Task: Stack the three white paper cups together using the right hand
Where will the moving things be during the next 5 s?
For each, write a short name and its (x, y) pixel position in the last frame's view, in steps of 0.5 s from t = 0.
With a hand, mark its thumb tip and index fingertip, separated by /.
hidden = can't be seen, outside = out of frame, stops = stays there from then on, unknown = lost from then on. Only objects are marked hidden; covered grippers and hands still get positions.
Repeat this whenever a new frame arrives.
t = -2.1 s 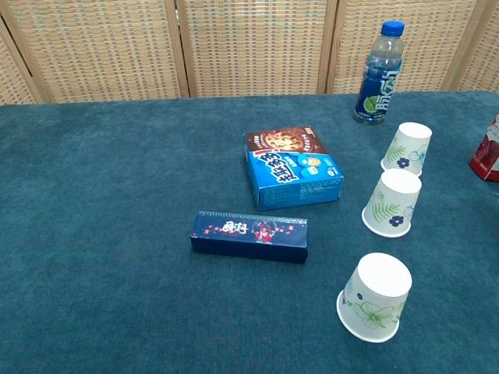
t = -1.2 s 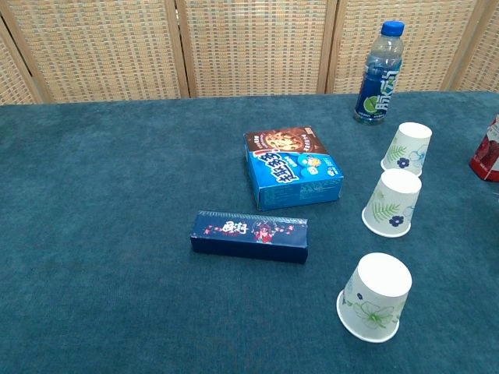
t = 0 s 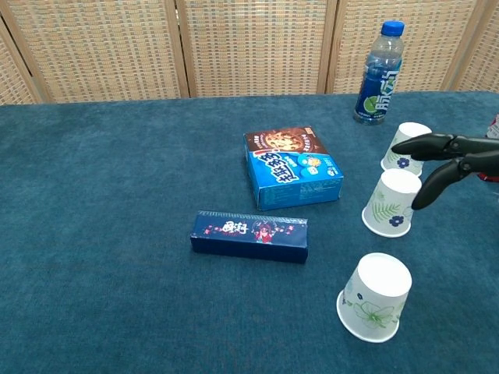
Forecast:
white paper cup with green flower: (374, 298) (374, 298) (374, 298) (374, 298) (379, 298) (387, 278) (387, 182) (394, 146) (401, 160) (405, 158) (408, 158)
black and white robot hand: (497, 300)/(414, 207) (478, 333)/(383, 241) (430, 319)/(355, 238) (419, 317)/(357, 248) (413, 318)/(366, 261) (409, 295)/(378, 248) (406, 195)/(384, 149) (408, 157)/(392, 116) (412, 169)/(399, 132) (418, 166)/(402, 129) (422, 166)/(405, 129)

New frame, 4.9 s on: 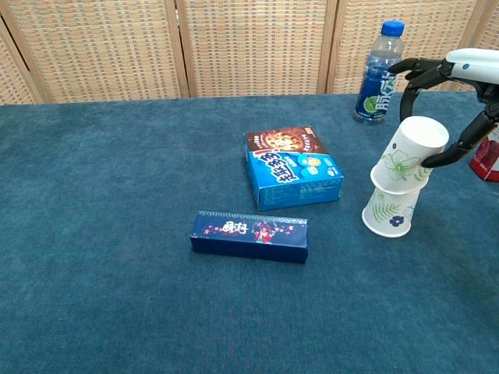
white paper cup with green flower: (409, 155) (408, 169) (395, 198) stops
white paper cup with fern and blue flower: hidden (406, 150) (406, 150) (406, 150) (406, 150) (406, 150) (404, 145) (401, 137) (400, 100) (436, 105) (431, 140)
black and white robot hand: (422, 164)/(405, 126) (423, 175)/(403, 138) (428, 150)/(399, 101) (414, 135)/(386, 87) (419, 137)/(396, 98) (423, 146)/(403, 113) (418, 148)/(402, 115) (410, 144)/(400, 113) (411, 108)/(400, 72) (451, 116)/(431, 76) (447, 152)/(425, 111)

